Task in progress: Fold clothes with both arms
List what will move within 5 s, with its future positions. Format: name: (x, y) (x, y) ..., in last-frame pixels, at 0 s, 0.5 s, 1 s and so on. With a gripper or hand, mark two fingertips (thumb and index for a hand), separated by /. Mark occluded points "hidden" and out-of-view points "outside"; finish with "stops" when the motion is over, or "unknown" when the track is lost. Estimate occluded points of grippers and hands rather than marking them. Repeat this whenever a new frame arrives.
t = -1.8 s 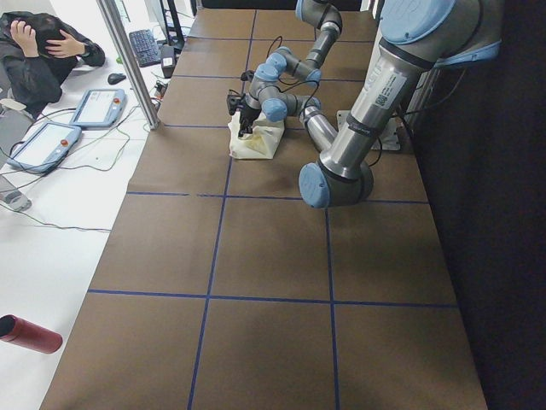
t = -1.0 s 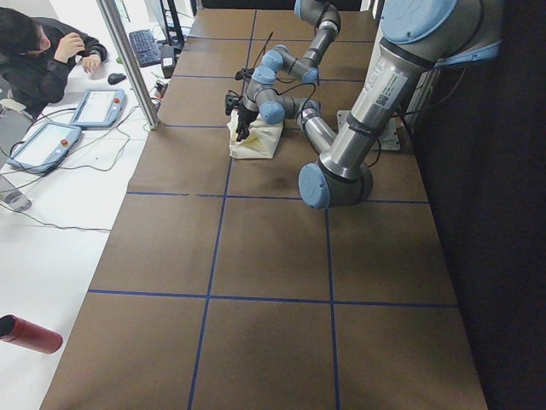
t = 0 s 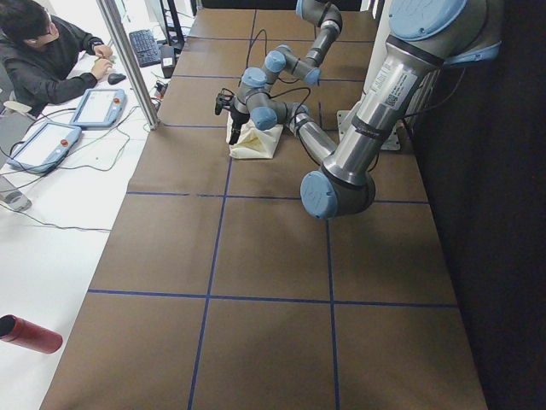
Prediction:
green-handled reacher stick: hidden hidden hidden (103, 48) (97, 46) (95, 43) (91, 38) (86, 34) (86, 32) (88, 32) (91, 36)
hand on the left: (106, 61)/(113, 63) (103, 61)/(110, 63) (100, 60)/(106, 63) (96, 59)/(102, 62) (89, 58)/(96, 61) (90, 59)/(97, 63) stops
hand on the right: (98, 52)/(105, 58) (87, 57)/(90, 64) (75, 61)/(74, 69) (70, 62)/(67, 71) (71, 61)/(67, 69) (73, 60)/(69, 70) (76, 59)/(72, 69) (79, 58)/(76, 67) stops
robot's left gripper: (231, 144)/(234, 128) (231, 143)/(234, 127) (231, 142)/(234, 126) (231, 142)/(234, 125) (231, 141)/(234, 124) (232, 142)/(235, 125) (235, 142)/(237, 125) (247, 143)/(251, 125) (260, 144)/(261, 131) (260, 143)/(261, 136) (257, 141)/(257, 141)
robot's right gripper: (246, 120)/(251, 109) (232, 114)/(238, 103) (227, 114)/(236, 106) (234, 119)/(240, 114) (234, 119)/(239, 116) (232, 114)/(232, 114) (228, 113)/(230, 111) (223, 112)/(232, 104) stops

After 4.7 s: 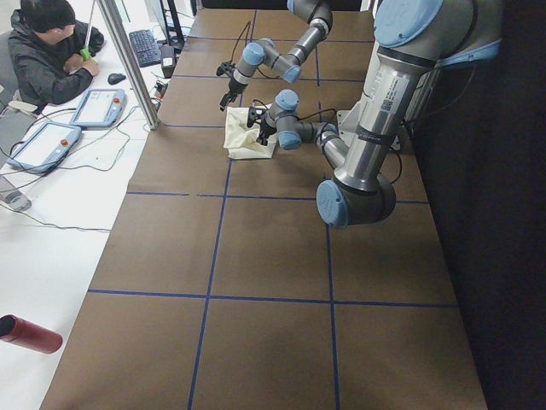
green-handled reacher stick: (90, 32) (92, 39) (95, 46) (97, 49) (97, 49) (97, 49) (83, 47) (68, 45) (71, 44) (74, 43) (77, 42)
robot's left gripper: (258, 142)/(259, 140) (257, 141)/(257, 141) (261, 145)/(261, 145) (267, 146)/(267, 146) (275, 149)/(275, 149) (283, 149)/(285, 139) (287, 142)/(288, 122) (284, 144)/(284, 124) (283, 152)/(283, 133) (283, 156)/(282, 136) (279, 147)/(279, 127)

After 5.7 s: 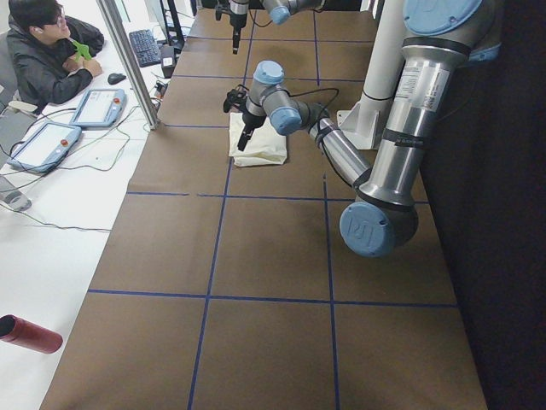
robot's left gripper: (241, 150)/(250, 133) (194, 202)/(213, 187) (177, 279)/(201, 255) (197, 311)/(214, 281) (198, 310)/(213, 279) (196, 307)/(212, 277) (196, 310)/(212, 279) (200, 312)/(209, 279) stops
robot's right gripper: (235, 55)/(235, 45) (244, 18)/(241, 8) (267, 6)/outside (275, 9)/(276, 1) stops

